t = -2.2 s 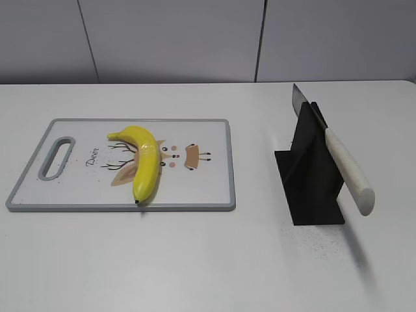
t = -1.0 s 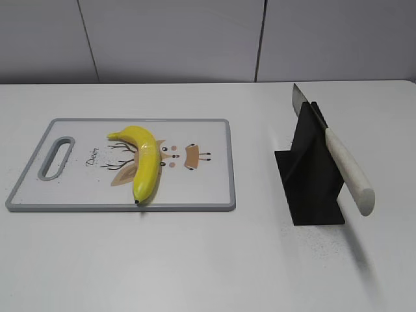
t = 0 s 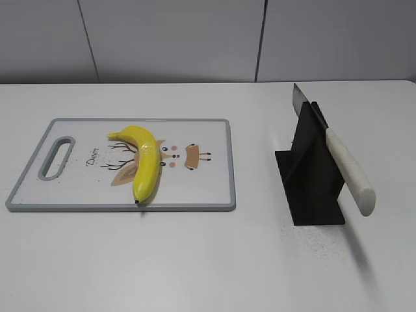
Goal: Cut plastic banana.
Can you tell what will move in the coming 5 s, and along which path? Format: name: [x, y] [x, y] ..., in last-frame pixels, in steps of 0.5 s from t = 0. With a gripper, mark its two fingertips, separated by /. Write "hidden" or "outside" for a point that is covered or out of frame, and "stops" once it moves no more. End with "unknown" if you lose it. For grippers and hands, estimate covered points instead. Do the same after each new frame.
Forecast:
white-handled knife: [330, 143] [330, 143] [330, 143] [330, 143] [330, 143] [330, 143] [330, 143] [332, 144] [335, 136] [338, 111] [333, 72]
robot's right gripper: outside outside [352, 133]/[398, 137] [334, 174]/[377, 176] [330, 184]/[375, 183] [331, 191]/[369, 191] [329, 196]/[363, 196] [342, 200]/[355, 200] [343, 184]/[356, 184] [347, 166]/[360, 166] [342, 110]/[356, 110]

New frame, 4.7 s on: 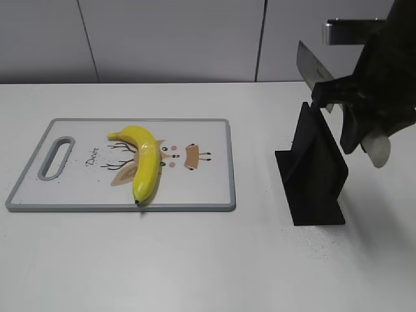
white-handled knife: [340, 101] [329, 56] [304, 39] [277, 30] [215, 55] [177, 76] [166, 88] [159, 93] [159, 93] [164, 111] [174, 132]
robot's left gripper: outside outside outside outside outside [55, 31]/[57, 62] [95, 79]/[91, 105] [100, 81]/[99, 98] [106, 97]/[105, 107] [110, 104]/[110, 104] [132, 151]/[131, 151]
robot's right gripper: [346, 148]/[359, 148] [342, 106]/[355, 105] [342, 91]/[352, 86] [308, 75]/[316, 70] [262, 78]/[267, 72] [236, 97]/[236, 90] [227, 99]/[226, 92] [221, 110]/[220, 103] [221, 109]/[220, 103] [223, 112]/[222, 105] [230, 156]/[229, 150]

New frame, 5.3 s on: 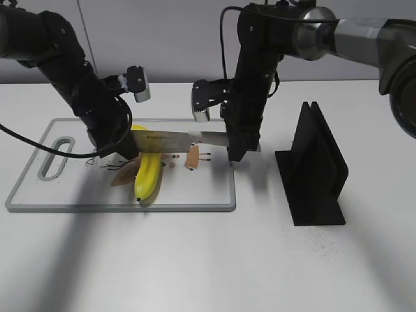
white-handled knife: [181, 140] [168, 131] [158, 112] [166, 123] [177, 93] [205, 44] [253, 10] [301, 64] [327, 110] [337, 130] [341, 119]
robot's left gripper: [135, 158]/[135, 159] [130, 154]/[130, 154] [129, 127]/[128, 139] [129, 73]/[131, 105] [82, 12]/[101, 44] outside/[12, 43] outside outside outside stops
robot's right gripper: [231, 159]/[230, 154] [223, 140]/[222, 134] [219, 123]/[219, 116] [219, 128]/[219, 122] [224, 104]/[225, 98] [241, 76]/[247, 71] [266, 24]/[277, 22] [324, 100]/[336, 98] [352, 162]/[365, 160] [354, 177]/[367, 176] [349, 164]/[363, 164]

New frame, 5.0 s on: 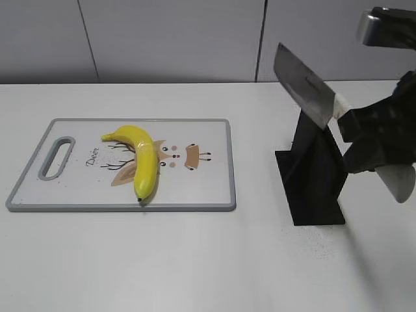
white-handled knife: [341, 119] [364, 110] [361, 118] [357, 117] [349, 127] [339, 141] [332, 150] stops
robot's right gripper: [349, 164]/[363, 164] [373, 153]/[388, 153] [367, 162]/[382, 163] [364, 159]/[379, 160] [355, 168]/[369, 168] [343, 183]/[356, 183] [323, 188]/[370, 187] [341, 154]/[399, 151] outside outside outside

